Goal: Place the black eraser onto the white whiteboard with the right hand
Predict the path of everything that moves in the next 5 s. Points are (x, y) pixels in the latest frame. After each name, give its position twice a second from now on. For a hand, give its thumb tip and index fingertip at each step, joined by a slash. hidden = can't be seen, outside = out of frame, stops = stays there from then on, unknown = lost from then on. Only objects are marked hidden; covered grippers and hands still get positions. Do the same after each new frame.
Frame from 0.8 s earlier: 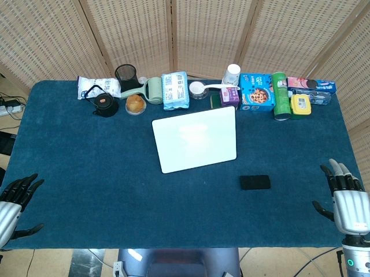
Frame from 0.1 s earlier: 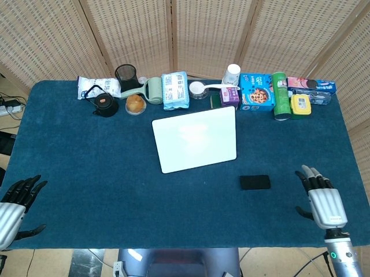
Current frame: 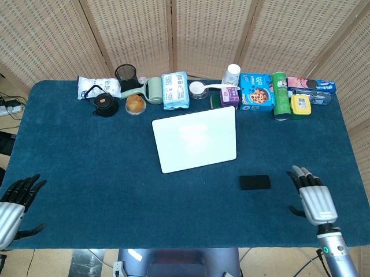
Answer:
black eraser: (255, 182) (255, 182) (255, 182) (254, 182) (247, 176) (231, 163) (223, 149) (222, 141) (217, 140) (209, 139) (208, 139)
left hand: (46, 225)/(46, 181) (42, 222)/(41, 178) (40, 222)/(39, 177) (40, 221)/(38, 176) (40, 222)/(38, 177) (40, 222)/(39, 177) (40, 222)/(39, 177) (40, 223)/(39, 177) (39, 223)/(38, 177) (37, 223)/(36, 177) (36, 223)/(35, 177)
right hand: (289, 206)/(287, 171) (264, 196)/(260, 165) (260, 193)/(256, 165) (256, 190)/(252, 166) (248, 186)/(246, 163) (231, 174)/(233, 151) (222, 159)/(226, 137) (220, 150)/(227, 129) (214, 149)/(222, 129) (206, 149)/(214, 128) (205, 148)/(213, 128)

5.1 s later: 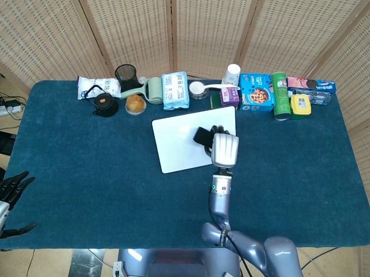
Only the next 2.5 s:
right hand: (205, 148)/(213, 128) (201, 147)/(208, 126) (198, 147)/(204, 118) (204, 151)/(207, 117) (235, 159)/(234, 128) (283, 179)/(284, 150)

